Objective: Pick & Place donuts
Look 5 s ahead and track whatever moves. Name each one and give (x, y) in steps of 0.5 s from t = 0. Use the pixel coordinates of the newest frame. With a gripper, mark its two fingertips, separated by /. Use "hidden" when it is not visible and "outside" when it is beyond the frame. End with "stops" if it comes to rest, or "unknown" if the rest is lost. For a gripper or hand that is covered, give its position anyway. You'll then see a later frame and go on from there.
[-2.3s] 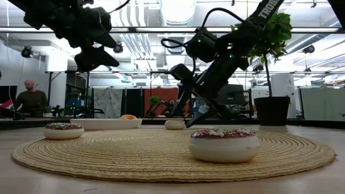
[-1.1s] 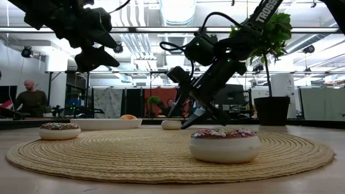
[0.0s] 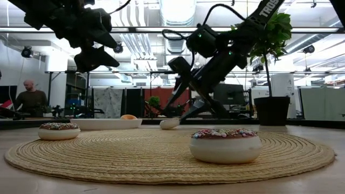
chocolate donut with pastel sprinkles: (225, 146) (225, 146) (225, 146) (225, 146) (225, 146) (220, 140) (189, 149) (188, 150) (188, 150) (188, 149) (172, 116)
round woven placemat: (170, 155) (170, 155) (170, 155) (170, 155) (170, 155) (167, 155) (161, 159) stops
robot's right gripper: (166, 108)/(178, 120) (178, 78)/(188, 92) (204, 38)/(208, 63) (233, 38)/(230, 72) (220, 54)/(229, 96) (222, 103)/(237, 144) (194, 114)/(215, 157) (201, 123)/(213, 150) (205, 131)/(212, 145) (207, 133)/(211, 143) (202, 110)/(207, 120)

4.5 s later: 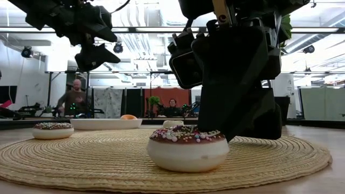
chocolate donut with pastel sprinkles: (188, 149) (172, 116) (156, 83) (143, 57) (138, 61) (134, 65) (131, 72) (128, 80) (126, 88) (121, 101) (120, 107)
robot's left gripper: (117, 57)/(116, 41) (117, 57)/(116, 41) (122, 37)/(118, 17) outside outside outside outside outside stops
robot's right gripper: (207, 133)/(211, 143) (202, 110)/(207, 120) (172, 37)/(175, 49) (154, 55)/(158, 63) (142, 67)/(145, 71) (140, 63)/(142, 66) (150, 68)/(151, 71) (147, 74)/(149, 77) (130, 83)/(132, 86) (124, 97)/(126, 99) (124, 104)/(126, 106)

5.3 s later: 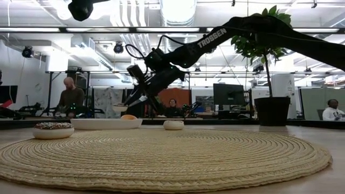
chocolate donut with pastel sprinkles: (120, 108) (116, 111) (118, 113) (118, 113) (111, 117) (109, 120) (107, 123) hidden hidden hidden hidden
robot's left gripper: outside outside outside outside outside outside outside outside (108, 1)/outside (112, 7)/outside (130, 7)/outside
robot's right gripper: (124, 104)/(126, 106) (120, 106)/(122, 109) (122, 108)/(124, 111) (122, 108)/(124, 110) (120, 106)/(125, 112) (119, 104)/(125, 111) (121, 84)/(125, 89) (152, 68)/(155, 71) (185, 38)/(186, 41) (204, 18)/(205, 21) (231, 9)/(232, 11)

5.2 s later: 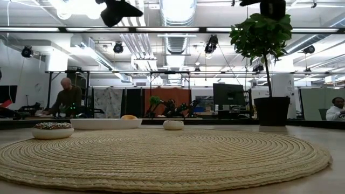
robot's left gripper: (139, 13)/outside (158, 37)/(159, 25) (175, 49)/(179, 40) (169, 76)/(169, 70) (167, 95)/(163, 94) (171, 103)/(167, 103) (173, 114)/(169, 115) (173, 115)/(169, 117) (168, 120)/(164, 121) (170, 120)/(166, 121) (171, 120)/(167, 122)
robot's right gripper: (238, 3)/(239, 6) outside outside outside outside outside outside outside (271, 2)/(271, 2) stops

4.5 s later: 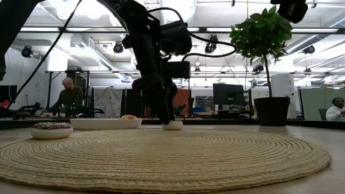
white donut: (172, 126) (172, 126) (172, 126) (172, 126) (171, 125) (170, 125) (169, 125) (168, 117) (168, 110) (151, 92) (124, 92)
robot's left gripper: (170, 120)/(166, 121) (171, 120)/(167, 122) (171, 122)/(167, 123) (170, 122)/(168, 123) (169, 122)/(167, 123) (168, 122)/(166, 124) (167, 122)/(166, 123) (174, 111)/(173, 112) (166, 107)/(165, 107) (149, 89)/(148, 89) (123, 90)/(121, 89)

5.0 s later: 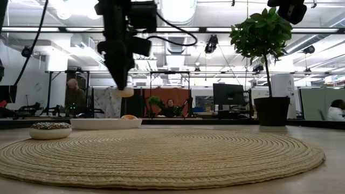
white donut: (124, 92) (100, 106) (101, 114) (102, 116) (102, 121) (106, 115) (107, 112) (107, 112) (112, 111) (117, 109) (118, 107)
robot's left gripper: (123, 90)/(121, 89) (100, 104)/(99, 104) (101, 112)/(101, 112) (102, 113)/(102, 113) (100, 124)/(101, 125) (107, 113)/(107, 113) (116, 109)/(118, 108) (104, 112)/(105, 111) (114, 110)/(114, 107) (116, 108)/(115, 106) (122, 95)/(121, 91)
robot's right gripper: (268, 5)/(268, 5) (268, 5)/(268, 5) (268, 5)/(268, 5) (267, 6)/(267, 6) (267, 6)/(267, 6) (267, 6)/(267, 6) (267, 6)/(267, 6) (267, 6)/(267, 6) (266, 8)/(266, 8) (242, 45)/(242, 45) (205, 48)/(205, 48)

